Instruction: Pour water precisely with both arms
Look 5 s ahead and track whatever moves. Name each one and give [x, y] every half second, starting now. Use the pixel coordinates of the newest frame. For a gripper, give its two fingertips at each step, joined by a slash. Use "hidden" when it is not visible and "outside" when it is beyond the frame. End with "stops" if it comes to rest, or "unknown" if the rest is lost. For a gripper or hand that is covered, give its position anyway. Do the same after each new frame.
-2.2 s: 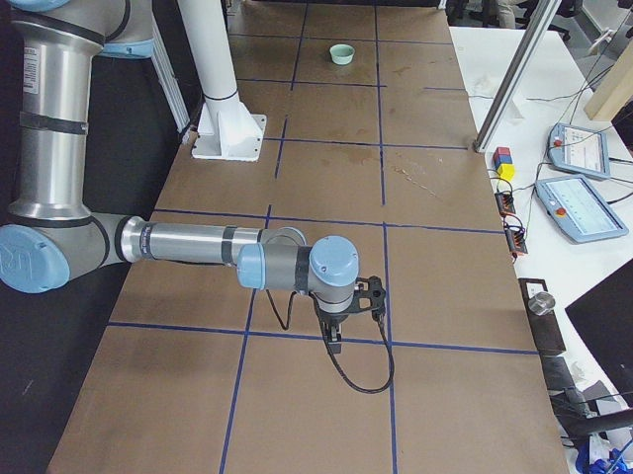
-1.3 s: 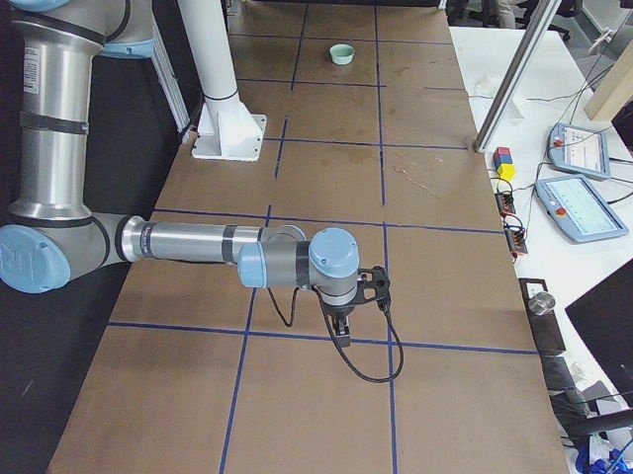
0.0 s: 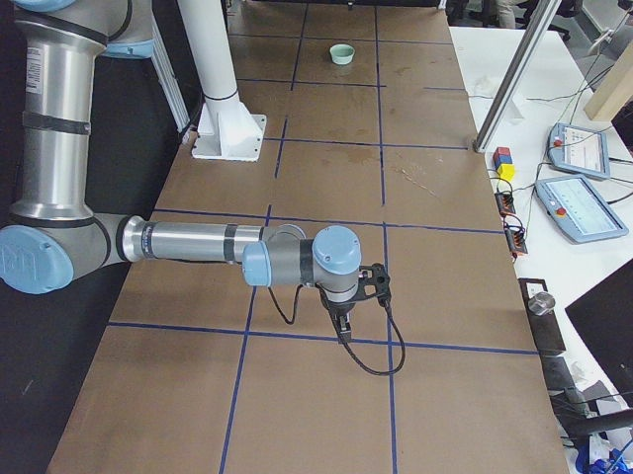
pale green bowl: [342, 54] [342, 54] [342, 54] [342, 54] [351, 61] [361, 69] [358, 96] [351, 122] [347, 136] stops
robot's left gripper: [356, 1]/[354, 9] [353, 26]/[352, 33] [346, 44]/[346, 51] [344, 51]/[344, 54] [347, 53]/[347, 54] [361, 61]/[361, 61] [361, 92]/[361, 93] [351, 125]/[351, 125] [349, 129]/[349, 131] [348, 117]/[350, 126] [347, 80]/[347, 92]
robot's right gripper: [337, 301]/[343, 336] [336, 300]/[342, 335] [336, 301]/[342, 335] [336, 301]/[342, 336] [336, 301]/[342, 335] [336, 301]/[342, 335] [336, 300]/[342, 334] [337, 297]/[343, 332] [337, 296]/[344, 330] [340, 287]/[348, 321] [346, 275]/[357, 307]

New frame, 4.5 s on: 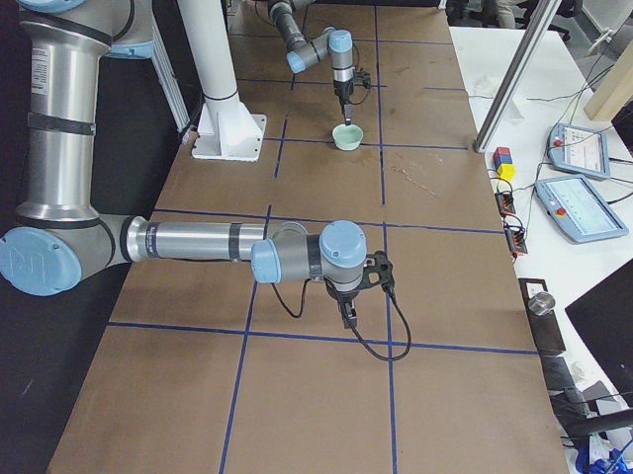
robot's left gripper: [348, 115]/[350, 125] [347, 79]/[347, 92] [347, 72]/[347, 84] stops
robot's right gripper: [340, 287]/[348, 320] [347, 274]/[357, 306] [351, 246]/[361, 276] [340, 214]/[343, 241] [320, 221]/[322, 248] [315, 238]/[317, 263] [316, 251]/[318, 276] [325, 259]/[327, 283] [330, 256]/[332, 280] [332, 255]/[335, 279] [335, 254]/[337, 278]

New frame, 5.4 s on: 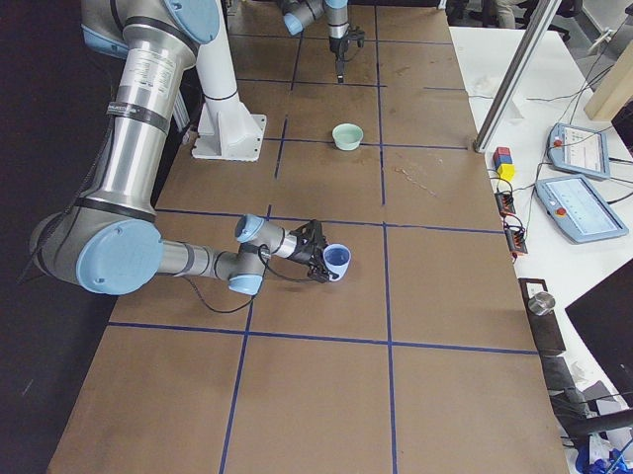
light blue cup: [336, 262] [338, 256] [341, 248] [346, 235] [356, 212] [361, 187] [362, 159] [363, 132] [360, 132] stops
robot's right gripper: [336, 253]/[338, 277] [338, 255]/[340, 277] [341, 250]/[343, 270] [347, 229]/[351, 247] [355, 211]/[361, 226] [365, 182]/[372, 194] [370, 149]/[377, 160] [363, 132]/[370, 138] [357, 132]/[364, 133] [356, 136]/[363, 133] [357, 138]/[366, 131]

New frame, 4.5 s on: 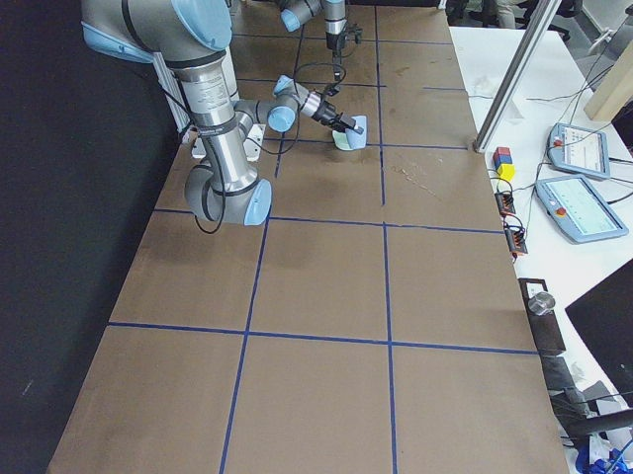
light blue cup: [356, 132] [357, 131] [359, 130] [359, 129] [359, 129] [360, 126] [361, 122] [361, 120] [361, 120] [366, 136] [365, 167]
robot's right gripper: [356, 136]/[363, 133] [357, 138]/[366, 131] [358, 137]/[366, 128] [358, 137]/[367, 128] [358, 136]/[367, 127] [358, 135]/[367, 127] [359, 129]/[367, 123] [360, 119]/[367, 120] [361, 120]/[366, 127] [366, 135]/[370, 145] [370, 164]/[373, 177]

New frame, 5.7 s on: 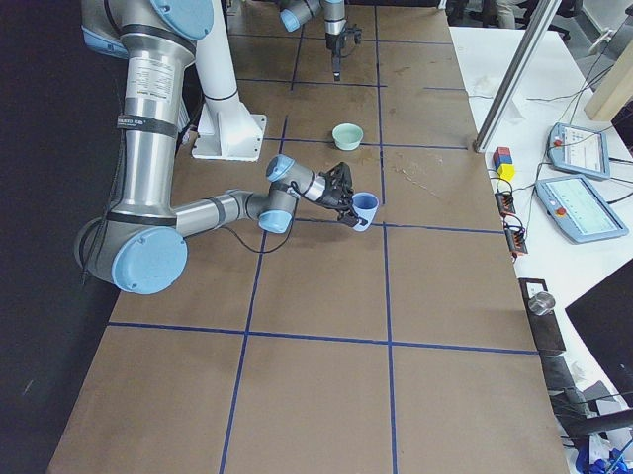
light blue cup: [364, 210] [361, 226] [357, 241] [354, 257] [352, 258] [351, 259] [349, 261] stops
robot's right gripper: [364, 206]/[367, 223] [359, 232]/[361, 250] [356, 249]/[358, 268] [355, 252]/[357, 271] [354, 248]/[356, 271] [351, 252]/[354, 276] [345, 252]/[348, 277] [336, 255]/[339, 281] [320, 260]/[325, 287] [308, 268]/[314, 297] [309, 283]/[316, 314]

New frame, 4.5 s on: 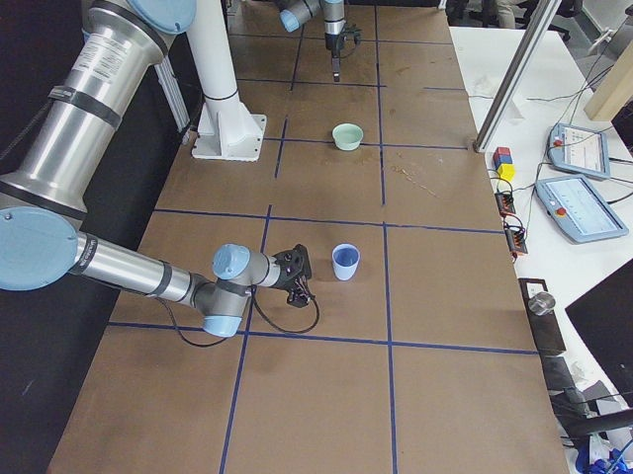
robot's left gripper: [340, 71]/[340, 81] [340, 71]/[340, 81] [340, 72]/[340, 81] [340, 74]/[341, 83] [340, 86]/[342, 96] [342, 103]/[346, 113] [343, 117]/[348, 127] [345, 123]/[350, 132] [346, 130]/[346, 131] [344, 131]/[345, 131] [348, 124]/[348, 124]
robot's right gripper: [308, 269]/[313, 297] [309, 283]/[316, 315] [317, 309]/[323, 342] [328, 324]/[336, 359] [332, 306]/[335, 343] stops

